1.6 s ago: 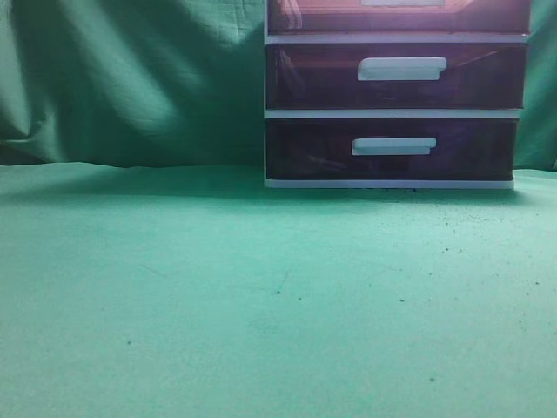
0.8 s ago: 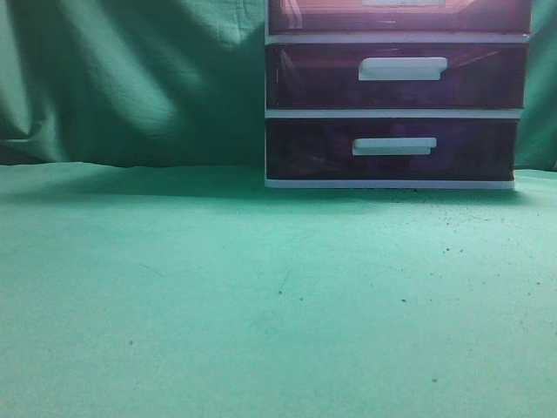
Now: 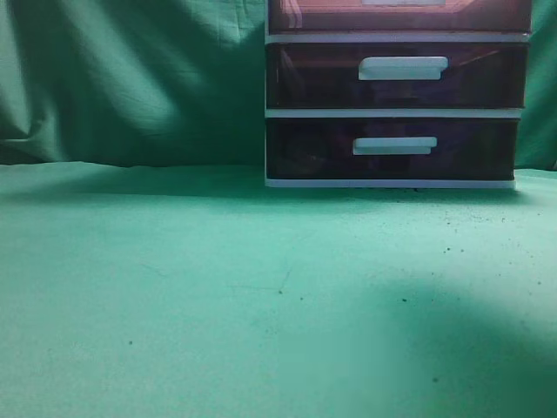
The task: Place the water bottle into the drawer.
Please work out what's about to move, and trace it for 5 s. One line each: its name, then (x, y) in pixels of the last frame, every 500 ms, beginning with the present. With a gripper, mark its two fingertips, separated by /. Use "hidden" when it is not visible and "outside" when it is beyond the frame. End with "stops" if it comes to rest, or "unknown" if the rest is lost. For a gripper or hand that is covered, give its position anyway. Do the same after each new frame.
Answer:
translucent purple drawer: (398, 10) (398, 10) (398, 10) (413, 6) stops
clear water bottle: hidden hidden hidden hidden hidden hidden hidden (305, 2) (306, 3) (324, 3) (386, 6)
black robot gripper: outside (461, 12)/(451, 0) (441, 36)/(410, 1) (473, 34)/(445, 0) (487, 34)/(455, 0) (493, 38)/(457, 0) (495, 39)/(457, 0) (497, 41)/(455, 0) stops

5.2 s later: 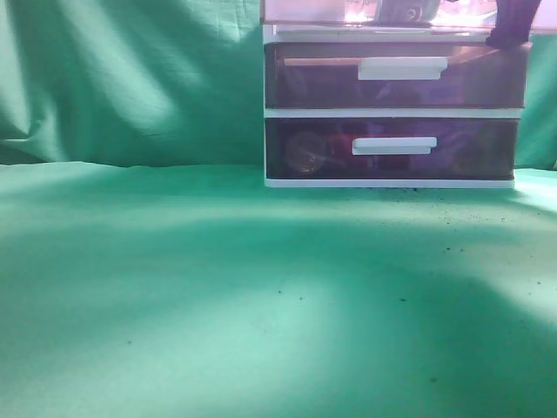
translucent purple drawer: (416, 5) (416, 5) (409, 4) (402, 7) (398, 10) stops
clear water bottle: (413, 7) (415, 6) (398, 6) (383, 10) (374, 16) stops
black robot gripper: (498, 45)/(452, 1) (499, 43)/(454, 0) (476, 30)/(442, 0) (454, 34)/(422, 0) (439, 38)/(405, 1) (429, 29)/(397, 4) (421, 23)/(392, 8) outside outside outside outside

